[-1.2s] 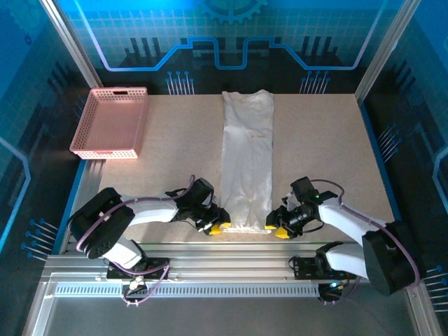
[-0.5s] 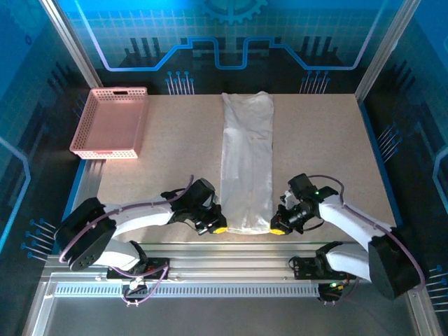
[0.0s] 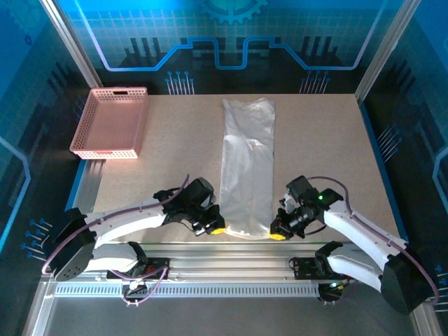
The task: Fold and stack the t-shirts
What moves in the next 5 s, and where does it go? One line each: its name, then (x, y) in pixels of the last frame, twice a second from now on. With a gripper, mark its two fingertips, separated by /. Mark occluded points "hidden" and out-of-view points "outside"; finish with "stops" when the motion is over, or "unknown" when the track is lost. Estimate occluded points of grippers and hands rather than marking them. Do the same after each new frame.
white t-shirt with black print: (248, 169) (248, 160) (247, 149) (247, 144) (247, 144) (247, 144) (247, 144) (247, 144) (248, 147) (249, 161) (247, 172)
robot's left gripper: (224, 229)/(224, 229) (232, 175)/(232, 175) (228, 148)/(229, 148) (230, 147)/(230, 147) (222, 90)/(230, 78) (188, 116)/(198, 103) (213, 181)/(221, 171) (218, 188)/(225, 179) (225, 185)/(225, 184) (220, 207)/(221, 207) (220, 193)/(220, 193)
robot's right gripper: (270, 235)/(271, 235) (270, 179)/(270, 180) (268, 152)/(268, 152) (268, 150)/(268, 150) (277, 77)/(286, 88) (287, 129)/(298, 139) (268, 181)/(276, 192) (263, 177)/(269, 186) (266, 181)/(266, 181) (268, 206)/(268, 206) (270, 195)/(271, 196)

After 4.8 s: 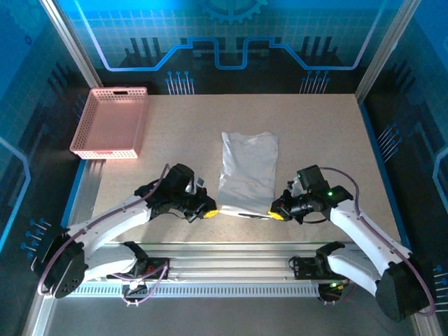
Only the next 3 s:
white t-shirt with black print: (248, 175) (247, 168) (246, 162) (247, 159) (248, 156) stops
robot's left gripper: (217, 211)/(217, 211) (222, 156)/(223, 156) (227, 142)/(227, 142) (231, 132)/(232, 131) (207, 100)/(218, 83) (152, 146)/(173, 138) (137, 154)/(161, 149)
robot's right gripper: (269, 212)/(270, 213) (272, 162)/(272, 162) (274, 149)/(274, 149) (272, 140)/(275, 144) (293, 98)/(306, 110) (313, 166)/(337, 175) (313, 166)/(338, 171)

